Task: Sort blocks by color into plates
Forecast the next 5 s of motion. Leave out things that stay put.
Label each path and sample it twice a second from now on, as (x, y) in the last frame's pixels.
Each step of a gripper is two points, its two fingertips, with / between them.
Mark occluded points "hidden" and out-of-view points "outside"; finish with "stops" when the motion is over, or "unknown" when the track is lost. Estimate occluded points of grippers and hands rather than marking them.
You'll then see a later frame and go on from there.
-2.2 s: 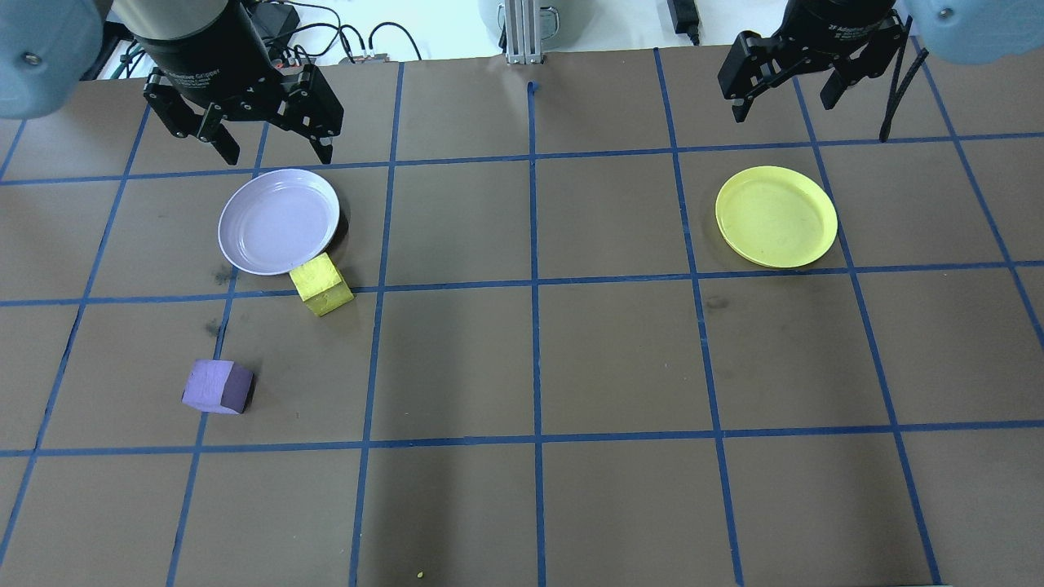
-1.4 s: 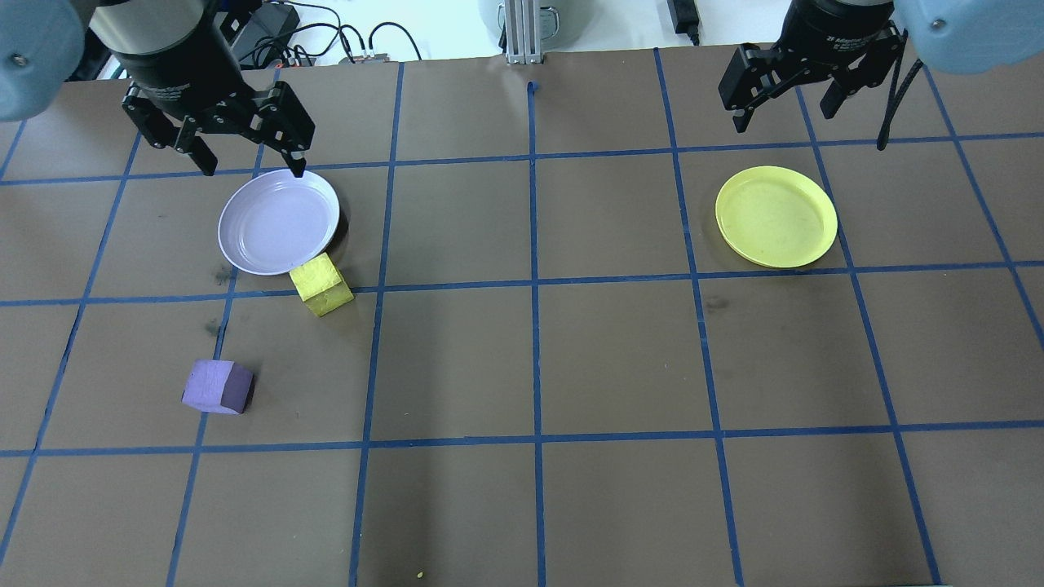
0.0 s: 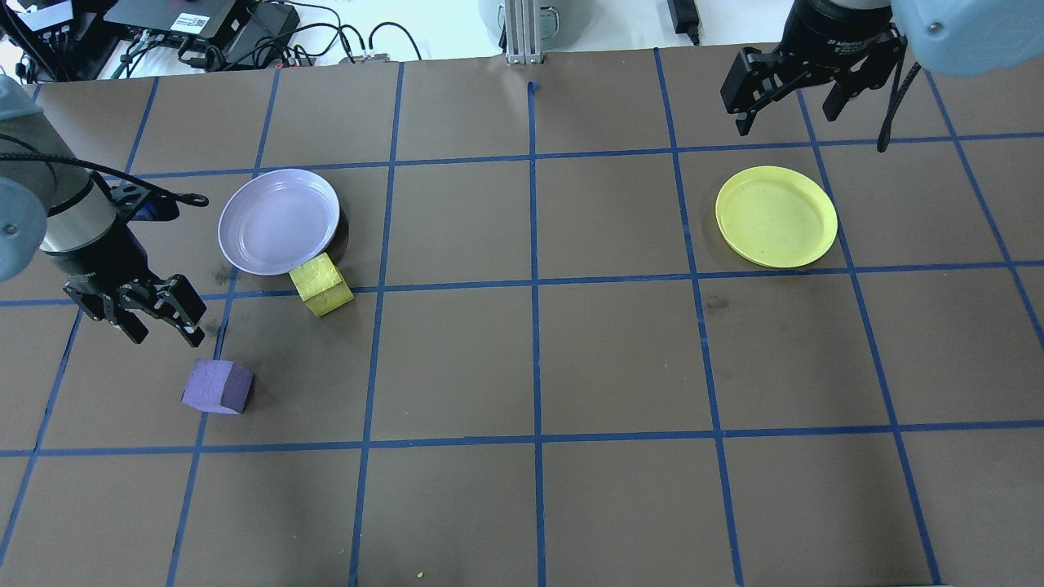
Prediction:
purple block: (217, 386) (217, 386) (217, 386) (218, 387) (218, 387) (205, 362) (221, 275) (247, 235) (261, 233) stops
robot's left gripper: (135, 335)/(197, 339) (159, 359)/(218, 363) (185, 378)/(240, 383) (202, 395)/(216, 397) (211, 396)/(211, 396) (196, 368)/(196, 368) (211, 271)/(211, 271) (240, 234)/(247, 235) (230, 218)/(284, 220) (232, 215)/(288, 213) (260, 215)/(321, 201)

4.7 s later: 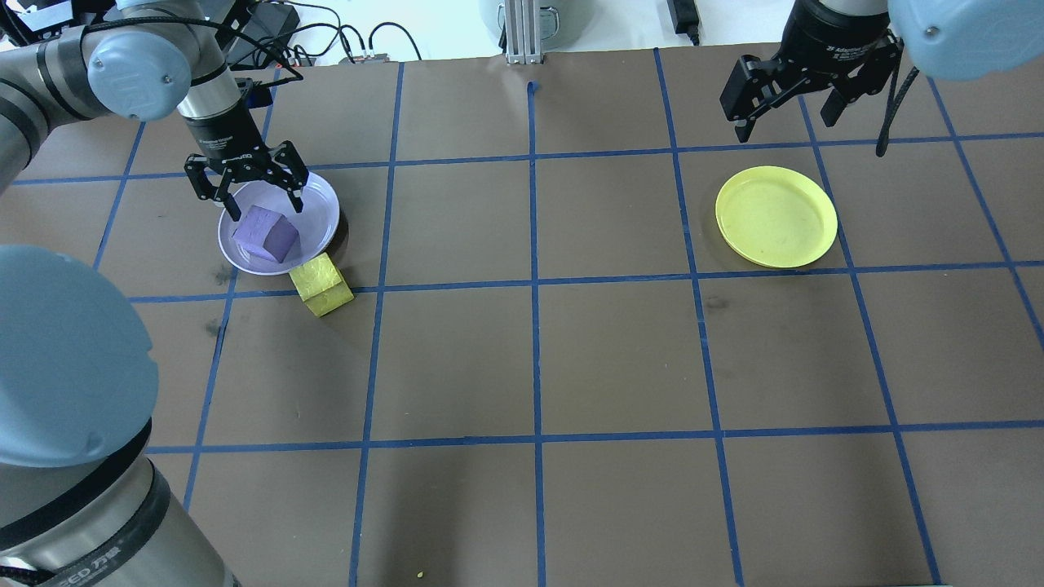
yellow block: (321, 284) (321, 284) (321, 284) (321, 284) (321, 284) (321, 284) (321, 284) (325, 279) (330, 272) (413, 266) (526, 308)
robot's left gripper: (240, 216)/(299, 209) (267, 230)/(328, 212) (284, 273)/(342, 249) (291, 276)/(347, 253) (288, 281)/(345, 261) (290, 286)/(346, 267) (299, 291)/(348, 275) (330, 281)/(331, 281) (332, 275)/(332, 275) (416, 269)/(416, 269) (530, 314)/(530, 314)
robot's right gripper: (743, 135)/(824, 121) (742, 149)/(823, 136) (746, 151)/(828, 138) (749, 155)/(832, 141) (748, 156)/(832, 141) (749, 159)/(831, 141) (749, 166)/(831, 148) stops

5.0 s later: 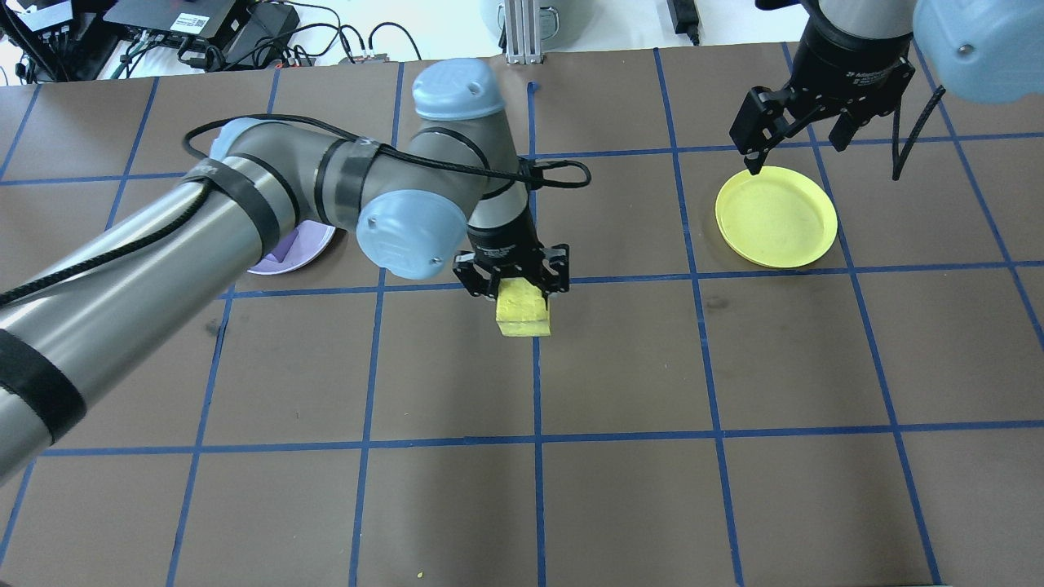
yellow block: (524, 307) (569, 338) (587, 347) (587, 347) (587, 347) (587, 347) (587, 347) (587, 347) (587, 347) (587, 347) (586, 331)
robot's left gripper: (525, 311)/(525, 311) (548, 337)/(601, 340) (555, 344)/(618, 348) (516, 296)/(578, 300) (362, 249)/(428, 256) (296, 214)/(377, 222) (285, 192)/(372, 197) (212, 165)/(306, 162) (196, 160)/(290, 154) stops
robot's right gripper: (753, 167)/(834, 146) (754, 165)/(834, 144) (754, 165)/(835, 143) (758, 168)/(838, 147) (738, 176)/(820, 166) (648, 240)/(721, 236) (580, 288)/(649, 290) (569, 316)/(634, 318) (559, 335)/(623, 335) (580, 353)/(591, 353) (582, 345)/(582, 345)

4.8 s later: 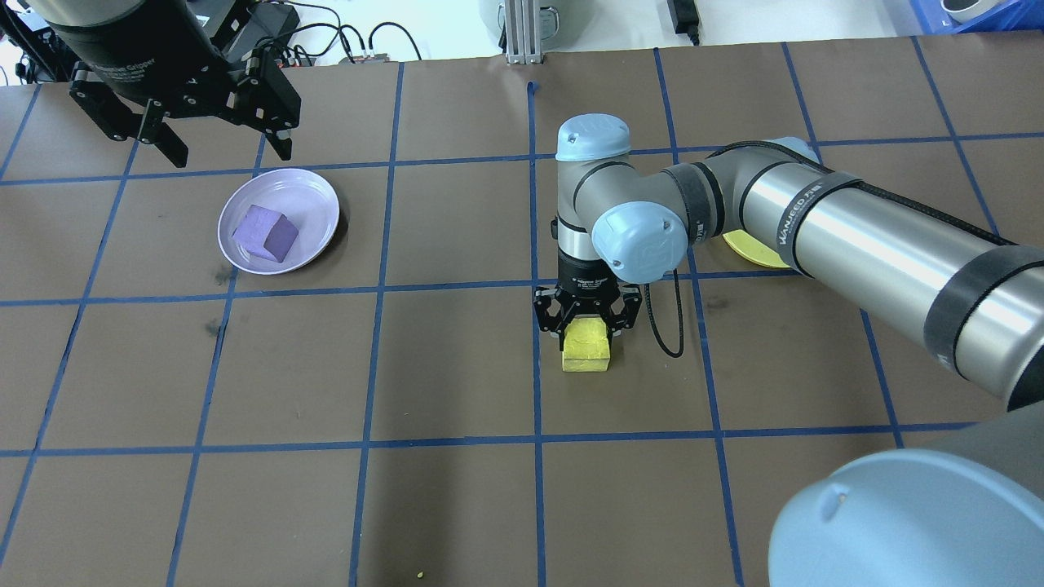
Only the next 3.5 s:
yellow block: (586, 344) (586, 301) (644, 203) (772, 163) (791, 184) (790, 192) stops
robot's right gripper: (583, 350)/(583, 350) (583, 305)/(583, 305) (646, 206)/(646, 206) (774, 166)/(774, 166) (767, 192)/(821, 175) (775, 201)/(829, 183) (795, 169)/(857, 147) (749, 169)/(824, 157)

